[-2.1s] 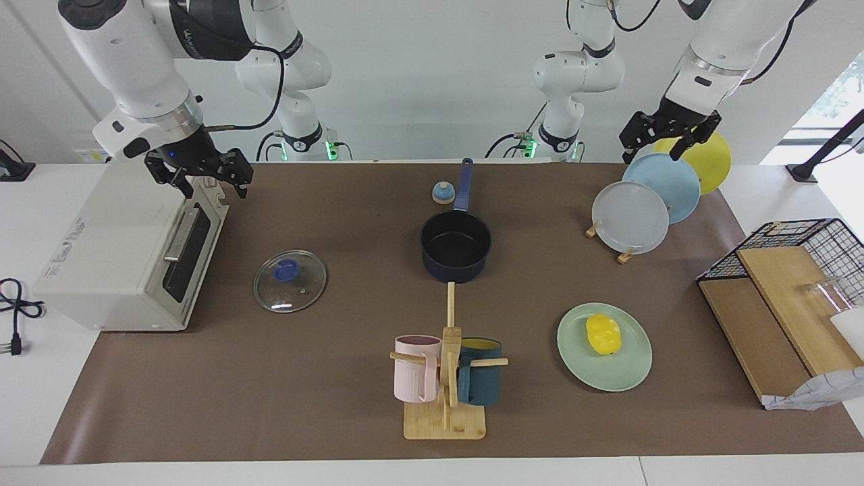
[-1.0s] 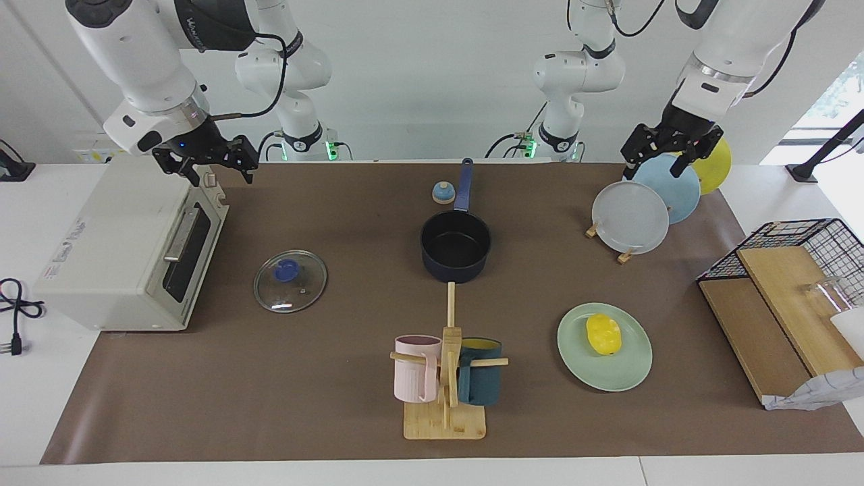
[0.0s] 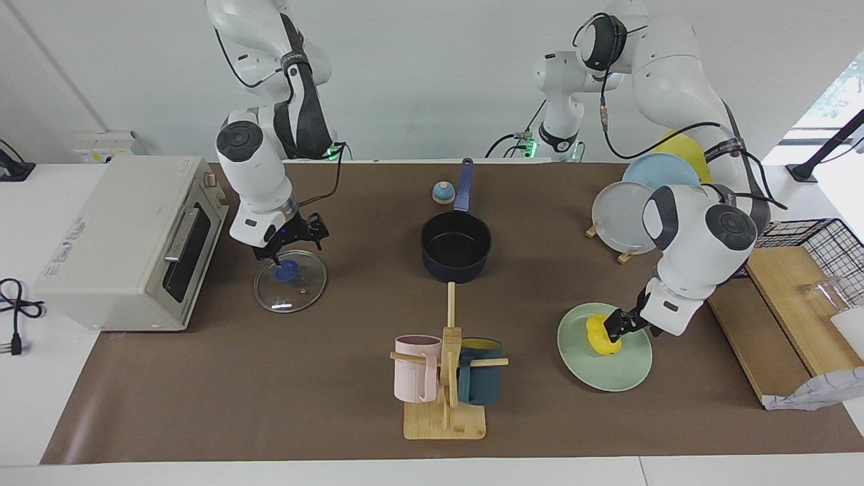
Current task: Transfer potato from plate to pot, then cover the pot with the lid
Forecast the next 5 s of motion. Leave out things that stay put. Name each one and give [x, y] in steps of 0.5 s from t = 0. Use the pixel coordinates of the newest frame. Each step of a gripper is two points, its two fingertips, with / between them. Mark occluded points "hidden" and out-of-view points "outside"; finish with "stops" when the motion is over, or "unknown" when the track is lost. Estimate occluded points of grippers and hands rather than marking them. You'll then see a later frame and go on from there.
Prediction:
yellow potato: [603, 333] [603, 333] [604, 335] [608, 337] [611, 304] [573, 254] [495, 218] [459, 223] [456, 234] [456, 240] [456, 242]
glass lid with blue knob: [290, 281] [290, 281] [290, 281] [290, 281] [289, 281] [289, 280] [288, 273] [286, 258] [289, 248] [298, 245] [307, 241]
robot's left gripper: [615, 340]/[654, 334] [602, 344]/[639, 339] [593, 343]/[630, 339] [596, 343]/[623, 340] [603, 333]/[629, 330] [570, 255]/[598, 250] [472, 220]/[499, 219] [442, 228]/[467, 229] [441, 238]/[466, 241] [442, 243]/[466, 246] [442, 246]/[466, 249]
robot's right gripper: [278, 260]/[316, 246] [273, 268]/[311, 256] [264, 273]/[301, 263] [267, 276]/[301, 267] [273, 276]/[300, 269] [274, 276]/[299, 270] [275, 272]/[301, 265] [269, 253]/[296, 245] [274, 241]/[302, 234] [281, 238]/[310, 230] [293, 234]/[322, 226]

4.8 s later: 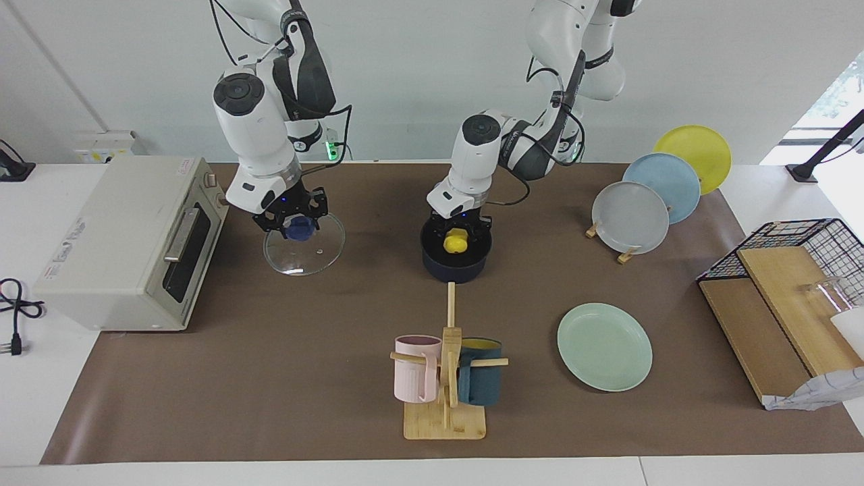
glass lid with blue knob: [304, 242] [312, 240] [322, 238] [325, 238] [381, 229] [437, 222] [460, 238] stops
robot's left gripper: [442, 244]/[466, 248] [442, 246]/[466, 250] [440, 239]/[471, 244] [467, 222]/[506, 225] [567, 202]/[609, 200] [619, 193]/[661, 190] [630, 184]/[674, 184] [629, 178]/[672, 177] [642, 174]/[687, 172] stops
robot's right gripper: [288, 235]/[316, 227] [303, 232]/[332, 225] [308, 230]/[337, 223] [309, 231]/[337, 223] [358, 225]/[385, 218] [426, 214]/[453, 208] [448, 232]/[474, 229] stops

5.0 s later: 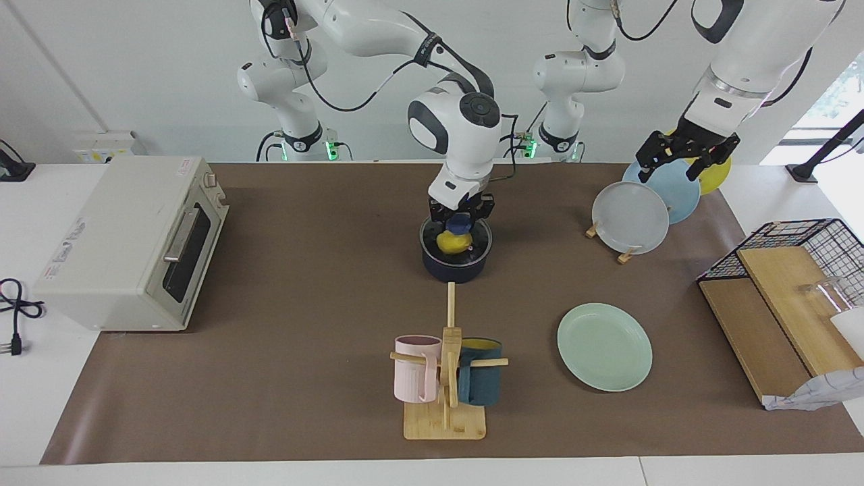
robot's right gripper: [444, 229]/[469, 227] [443, 229]/[469, 228] [437, 229]/[474, 227] [422, 218]/[462, 217] [314, 195]/[361, 194] [225, 178]/[275, 175] [224, 170]/[274, 167] [215, 169]/[264, 168] [206, 173]/[255, 173] stops

